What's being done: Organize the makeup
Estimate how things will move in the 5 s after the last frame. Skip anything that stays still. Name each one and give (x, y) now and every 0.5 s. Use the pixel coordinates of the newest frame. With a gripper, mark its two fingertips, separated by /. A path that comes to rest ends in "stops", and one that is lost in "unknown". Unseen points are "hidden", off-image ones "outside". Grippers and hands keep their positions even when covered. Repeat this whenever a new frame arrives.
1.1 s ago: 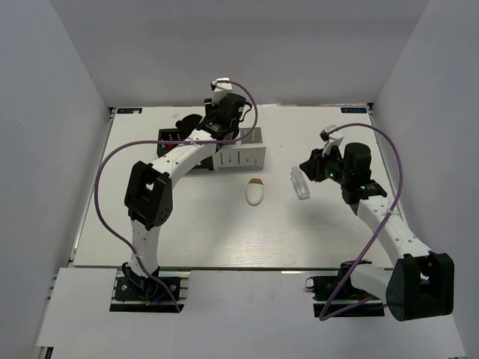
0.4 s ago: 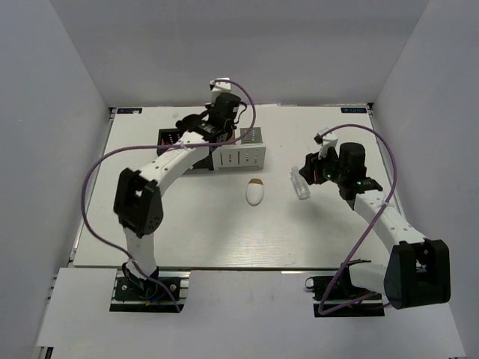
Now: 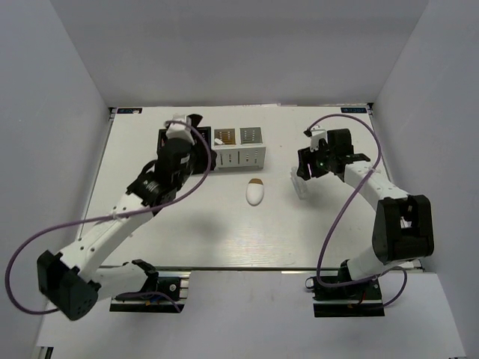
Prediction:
white bottle with brown cap: (254, 192) (254, 192) (254, 192) (254, 192) (254, 193) (253, 193) (257, 190) hidden (231, 133) (230, 136) (228, 139)
robot's left gripper: (200, 155)/(215, 153) (190, 191)/(204, 186) (208, 194)/(226, 191) (247, 175)/(265, 179) (248, 181)/(266, 187) (248, 185)/(265, 191) (249, 189)/(264, 194) (252, 136)/(269, 139) (224, 110)/(241, 110) (223, 118)/(239, 118) (218, 124)/(234, 123)
robot's right gripper: (298, 173)/(310, 168) (292, 172)/(305, 167) (292, 172)/(304, 167) (306, 164)/(306, 164) stops

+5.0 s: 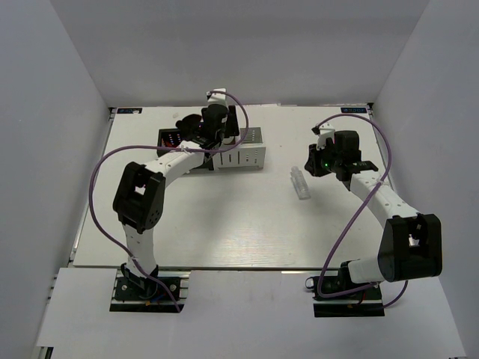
clear plastic bottle: (300, 183) (300, 183) (300, 183) (300, 183) (302, 185) (297, 188) (278, 135) (258, 132) (254, 136) stops
robot's left gripper: (218, 124)/(234, 123) (217, 121)/(236, 120) (212, 119)/(227, 118) (182, 177)/(199, 173) (172, 188)/(189, 181) (172, 191)/(188, 184) (172, 191)/(188, 184) (171, 190)/(188, 184) (170, 190)/(187, 183) (175, 189)/(192, 182) (179, 190)/(199, 182)
robot's right gripper: (305, 167)/(308, 166) (299, 169)/(308, 166) (292, 173)/(308, 167) (291, 174)/(304, 170) (295, 179)/(304, 175) (288, 179)/(296, 176) (273, 124)/(280, 118) (247, 115)/(253, 109) (248, 127)/(255, 121) (248, 131)/(259, 121) (269, 146)/(285, 136)

